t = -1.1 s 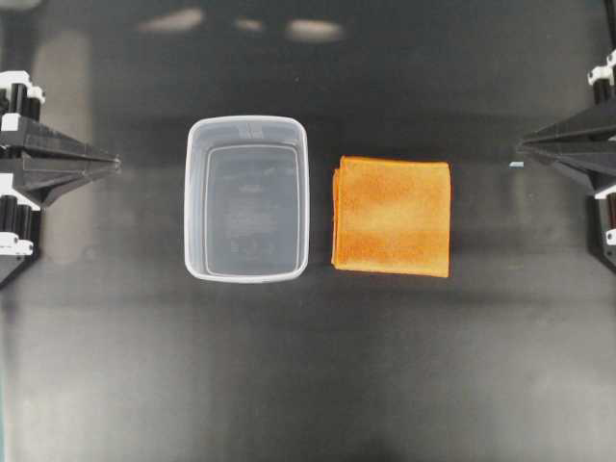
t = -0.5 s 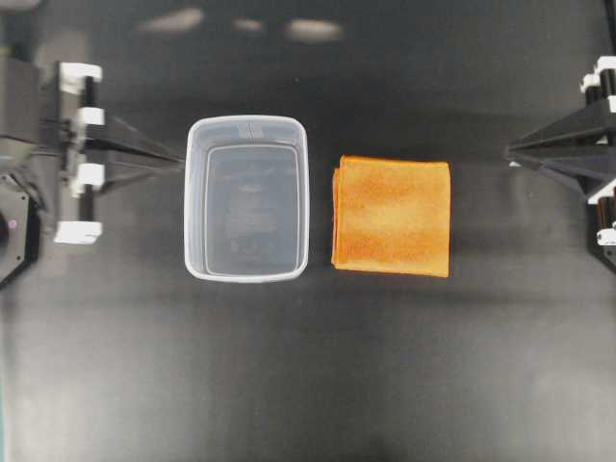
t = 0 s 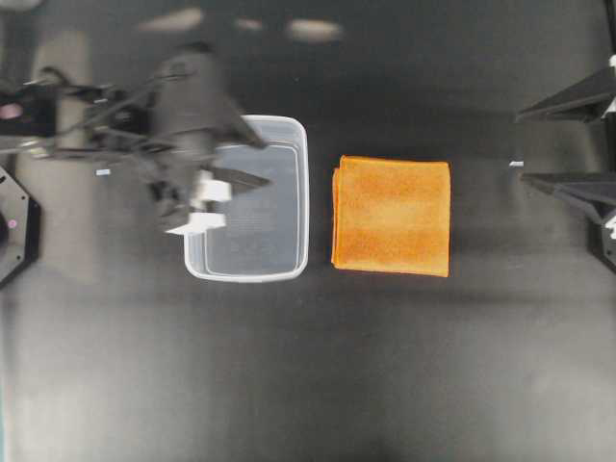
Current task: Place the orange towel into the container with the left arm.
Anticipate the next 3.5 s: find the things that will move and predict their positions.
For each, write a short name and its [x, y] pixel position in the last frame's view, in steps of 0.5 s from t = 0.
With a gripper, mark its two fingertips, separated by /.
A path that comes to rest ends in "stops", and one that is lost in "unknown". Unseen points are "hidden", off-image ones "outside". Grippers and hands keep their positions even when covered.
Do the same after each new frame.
orange towel: [392, 217] [392, 217] [392, 217] [392, 217] [396, 222] [412, 207] [295, 202] [250, 190]
robot's left gripper: [262, 139]/[265, 182] [374, 132]/[375, 199] [390, 165]/[387, 225] [389, 192]/[383, 248] [388, 228]/[386, 237] [401, 195]/[399, 206] [280, 186]/[279, 197] [226, 173]/[225, 183]
robot's right gripper: [529, 187]/[523, 110] [563, 183]/[556, 105] [565, 185]/[556, 111] stops

